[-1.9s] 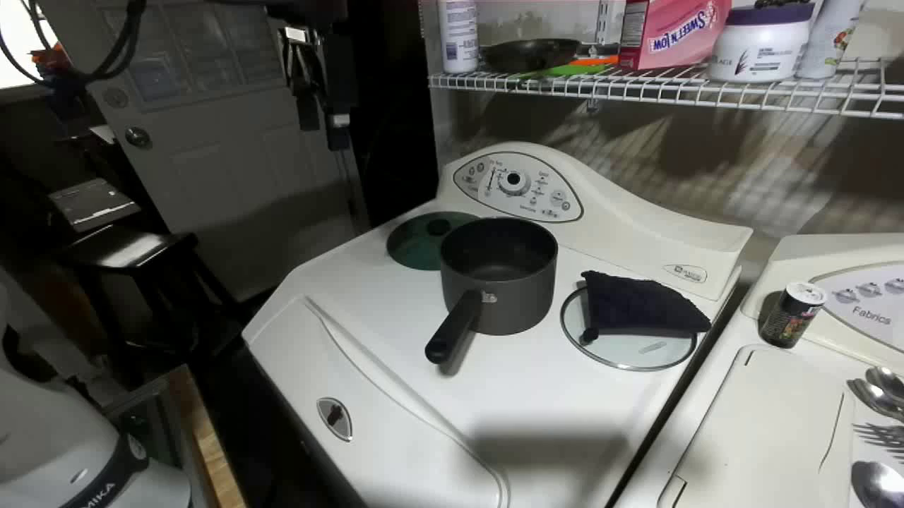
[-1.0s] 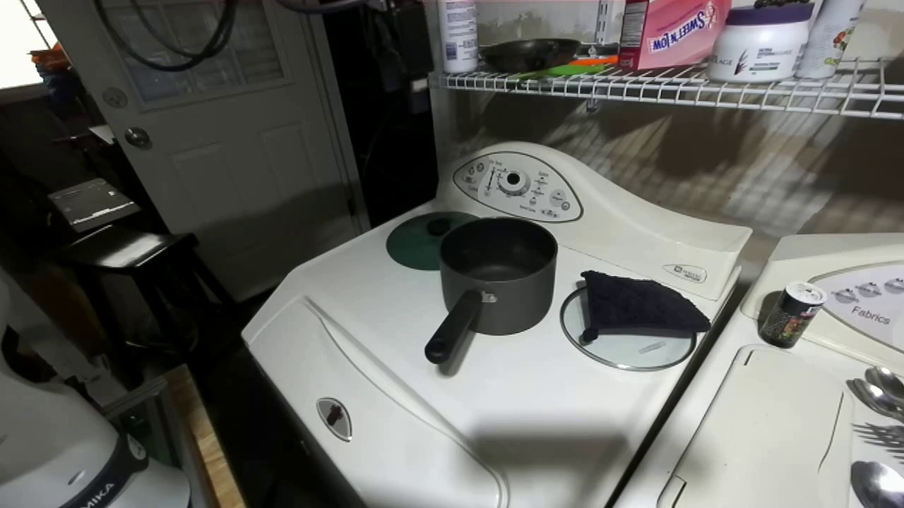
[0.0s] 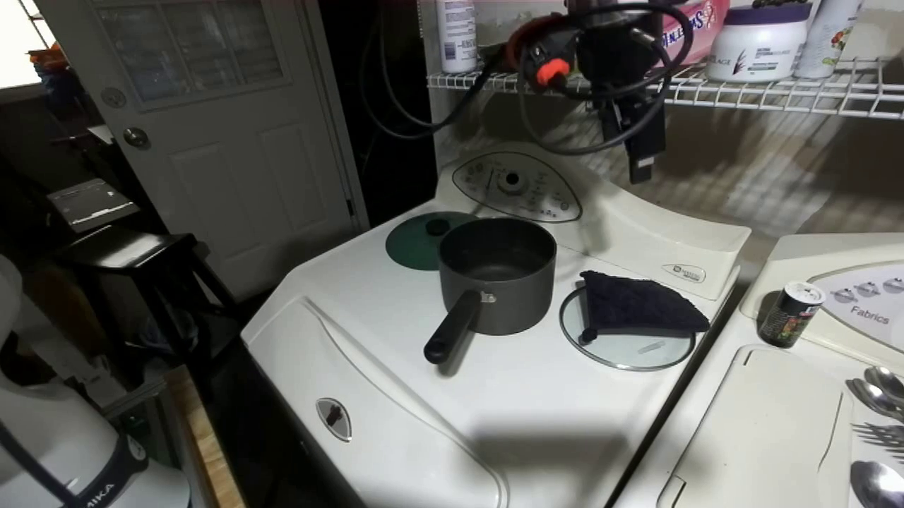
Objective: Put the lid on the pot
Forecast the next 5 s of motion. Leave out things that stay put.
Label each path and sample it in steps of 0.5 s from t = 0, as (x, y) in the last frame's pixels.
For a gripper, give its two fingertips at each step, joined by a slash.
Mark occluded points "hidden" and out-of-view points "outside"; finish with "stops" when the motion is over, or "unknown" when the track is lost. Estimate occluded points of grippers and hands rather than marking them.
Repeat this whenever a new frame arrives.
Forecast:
glass lid: (629, 326) (629, 326) (629, 326) (629, 326) (629, 326) (629, 326) (627, 322) (627, 320) (630, 318) (634, 309) (639, 290)
dark cloth: (640, 303) (640, 303) (640, 303) (640, 303) (640, 303) (640, 304) (641, 306) (643, 306) (646, 303) (651, 293) (656, 272)
gripper: (642, 180)/(617, 148) (638, 260)/(618, 222) (634, 296)/(616, 256) (630, 298)/(613, 258) (622, 305)/(604, 269) (635, 302)/(614, 268) (637, 312)/(620, 284) (638, 309)/(623, 286) (638, 309)/(623, 285) (644, 300)/(629, 277) (650, 282)/(634, 259)

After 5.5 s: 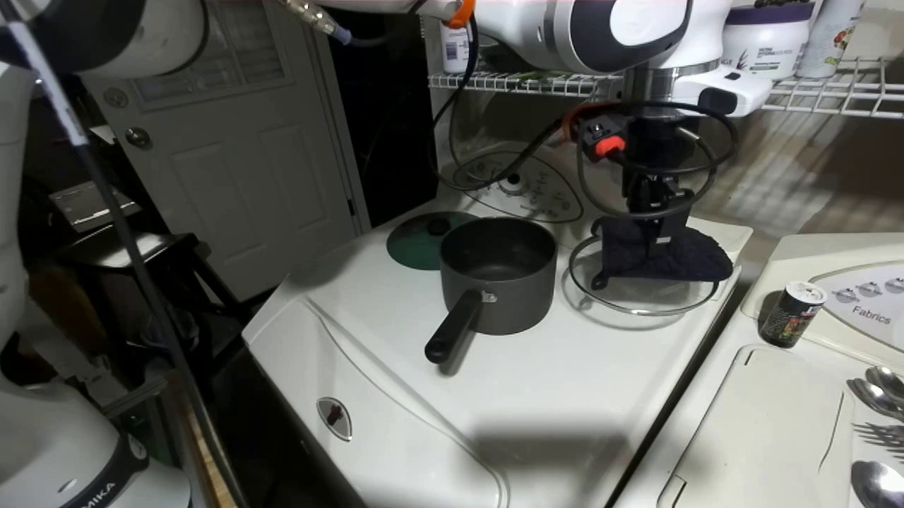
glass lid: (644, 272) (631, 244) (594, 230) (535, 237) (504, 243) (499, 243) stops
dark cloth: (661, 251) (646, 219) (608, 203) (549, 212) (517, 220) (509, 221) stops
gripper: (654, 257)/(637, 235) (649, 222)/(631, 202) (605, 204)/(588, 188) (542, 215)/(526, 200) (506, 226)/(489, 211) (505, 222)/(486, 208) (506, 221)/(487, 207) (510, 221)/(489, 208) (506, 227)/(486, 213) (512, 224)/(482, 205) (513, 207)/(483, 189)

